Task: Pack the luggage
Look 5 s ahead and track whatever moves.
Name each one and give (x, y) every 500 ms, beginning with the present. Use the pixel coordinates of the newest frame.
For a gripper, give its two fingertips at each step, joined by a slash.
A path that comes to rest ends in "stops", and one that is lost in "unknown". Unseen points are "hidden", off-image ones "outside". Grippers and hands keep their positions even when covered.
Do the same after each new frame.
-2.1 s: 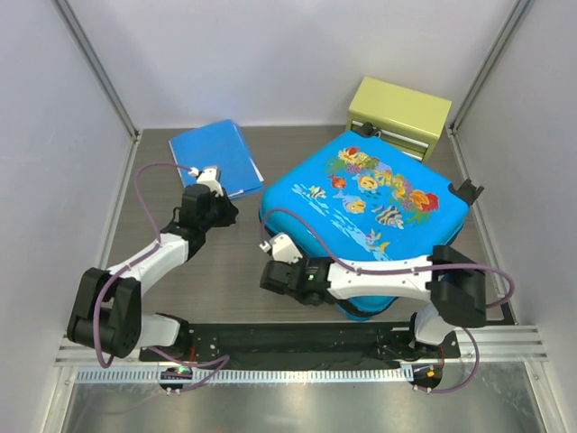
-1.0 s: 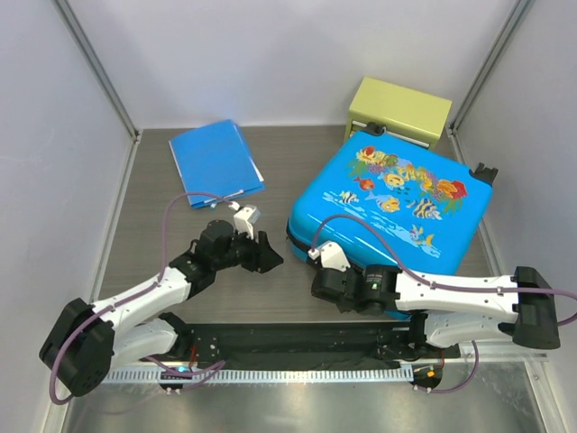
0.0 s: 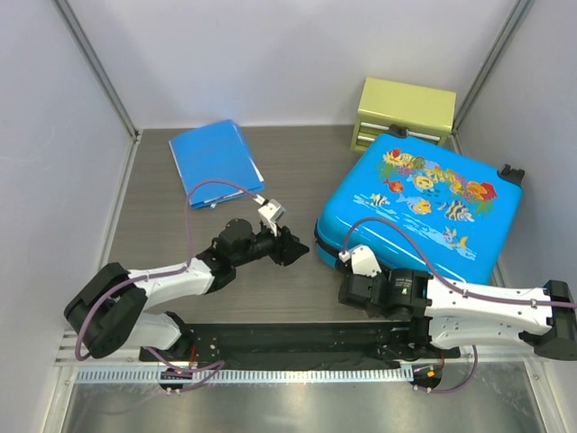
blue suitcase with fish print: (418, 216) (421, 216) (424, 216) (428, 217) (429, 217) (430, 217) (431, 217) (424, 217) (399, 218) (371, 223) (368, 224)
robot's left gripper: (300, 240)/(309, 247) (310, 238)/(318, 246) (317, 234)/(324, 241) (324, 236)/(324, 236) (326, 233)/(326, 233) (323, 222)/(323, 222) (329, 211)/(329, 211) (325, 213)/(326, 213) (296, 231)/(296, 231) (271, 240)/(271, 240) (272, 236)/(275, 237)
robot's right gripper: (371, 302)/(376, 300) (371, 302)/(376, 299) (372, 301)/(377, 299) (373, 300)/(378, 298) (373, 300)/(379, 298) (374, 300)/(379, 298) (373, 301)/(378, 298) (372, 303)/(377, 301) (365, 316)/(368, 312) (340, 323)/(343, 318) (337, 322)/(341, 318)

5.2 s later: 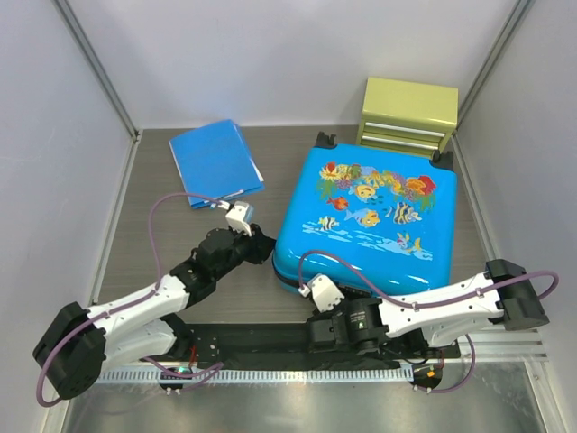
blue suitcase with fish print: (366, 225) (374, 223) (378, 224) (380, 223) (376, 222) (371, 221) (364, 219) (332, 208) (326, 203) (340, 196) (345, 195)
blue document folder: (215, 163) (215, 163) (215, 163) (215, 163) (215, 163) (215, 163) (215, 163) (204, 163) (190, 165) stops
robot's left gripper: (271, 239)/(277, 241) (280, 236)/(287, 237) (280, 234)/(290, 236) (266, 248)/(278, 249) (266, 235)/(279, 237) (271, 221)/(285, 220) (266, 242)/(280, 240) (247, 257)/(261, 255) (250, 263)/(264, 261) (270, 254)/(284, 252) (271, 250)/(288, 249)
robot's right gripper: (339, 326)/(349, 317) (319, 348)/(340, 329) (277, 308)/(310, 289) (366, 150)/(401, 165) (501, 183)/(529, 215) (476, 218)/(497, 248) (443, 214)/(458, 240) (395, 203)/(413, 224) (393, 174)/(412, 194) (430, 190)/(446, 217) (408, 253)/(424, 280)

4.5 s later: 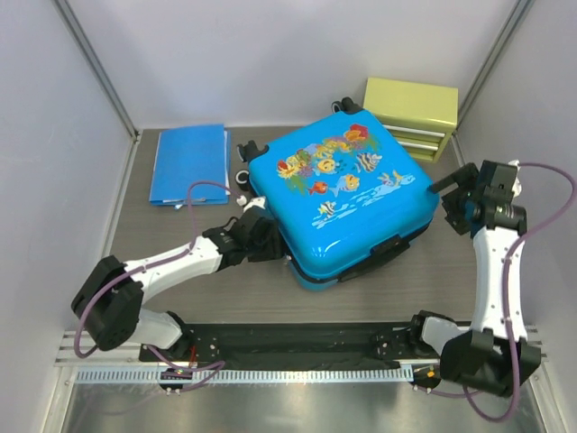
robot's left gripper: (270, 254)/(285, 252) (271, 250)/(288, 249) (266, 254)/(281, 254) (276, 255)/(289, 258) (276, 261)/(289, 264) (281, 259)/(295, 265) (290, 256)/(298, 261) (298, 259)/(298, 260) (291, 253)/(291, 253) (270, 226)/(270, 226) (256, 205)/(256, 205)
robot's right gripper: (430, 190)/(446, 217) (408, 253)/(424, 280) (395, 271)/(410, 296) (391, 263)/(403, 286) (381, 259)/(392, 280) (377, 261)/(382, 270) (377, 262)/(382, 269) (378, 262)/(382, 268) (383, 266)/(384, 269) (390, 266)/(392, 269) (395, 266)/(397, 270)

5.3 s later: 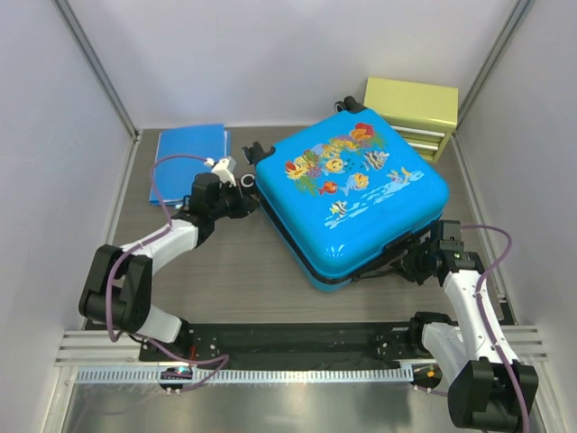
blue suitcase with fish print: (349, 196) (350, 196) (362, 197) (364, 198) (364, 198) (364, 198) (364, 198) (362, 197) (359, 197) (358, 197) (369, 198)
robot's left gripper: (256, 201)/(256, 201) (256, 199)/(256, 199) (243, 200)/(244, 200) (261, 220)/(270, 221) (266, 223)/(280, 227) (272, 215)/(281, 219) (279, 216)/(279, 217) (272, 212)/(272, 212) (264, 206)/(265, 206) (264, 205)/(265, 205) (224, 189)/(243, 185)
robot's right gripper: (395, 266)/(398, 270) (395, 267)/(398, 271) (410, 262)/(413, 265) (412, 259)/(415, 262) (411, 258)/(414, 261) (412, 258)/(414, 262) (412, 259)/(415, 262) (413, 259)/(415, 262) (407, 262)/(410, 265) (407, 262)/(409, 265) (425, 254)/(428, 258)

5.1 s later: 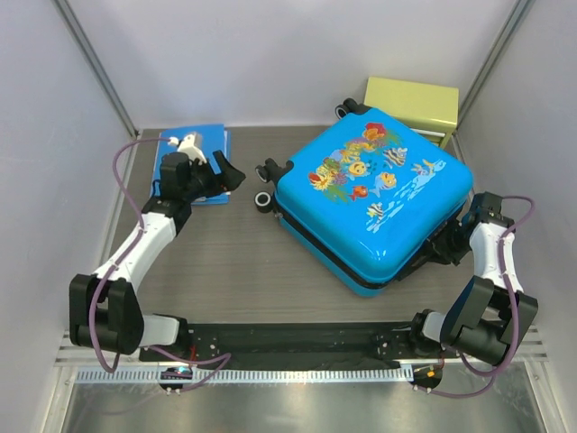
blue suitcase with fish print: (371, 198) (371, 198) (371, 198) (370, 200) (366, 203) (357, 201) (345, 203) (338, 205) stops
robot's left gripper: (222, 181)/(244, 175) (255, 177)/(272, 164) (268, 179)/(282, 160) (272, 177)/(282, 161) (263, 179)/(273, 164) (253, 183)/(263, 168) (236, 197)/(249, 183) (225, 211)/(236, 199) (224, 201)/(226, 199) (194, 215)/(219, 201) (207, 247)/(229, 237)
robot's right gripper: (425, 255)/(428, 258) (426, 255)/(429, 258) (425, 256)/(428, 259) (424, 257)/(427, 261) (423, 257)/(431, 266) (429, 232)/(446, 254) (428, 222)/(444, 244) (416, 223)/(430, 244) (413, 222)/(426, 242) (410, 227)/(424, 247) (412, 230)/(426, 251)

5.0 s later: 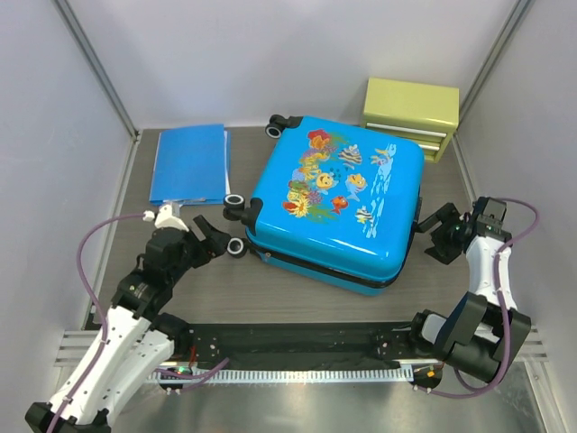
robot's left gripper: (206, 245)/(228, 234) (203, 255)/(228, 242) (197, 259)/(221, 246) (214, 252)/(238, 248) (241, 260)/(263, 263) (253, 251)/(272, 255) (268, 253)/(270, 253) (251, 245)/(252, 245) (249, 244)/(253, 245) (254, 248)/(271, 251) (259, 248)/(271, 250)
robot's right gripper: (412, 229)/(425, 250) (416, 235)/(431, 257) (409, 236)/(422, 257) (408, 231)/(419, 251) (407, 232)/(415, 248) (407, 232)/(415, 247) (407, 233)/(413, 245) (407, 235)/(409, 239) stops

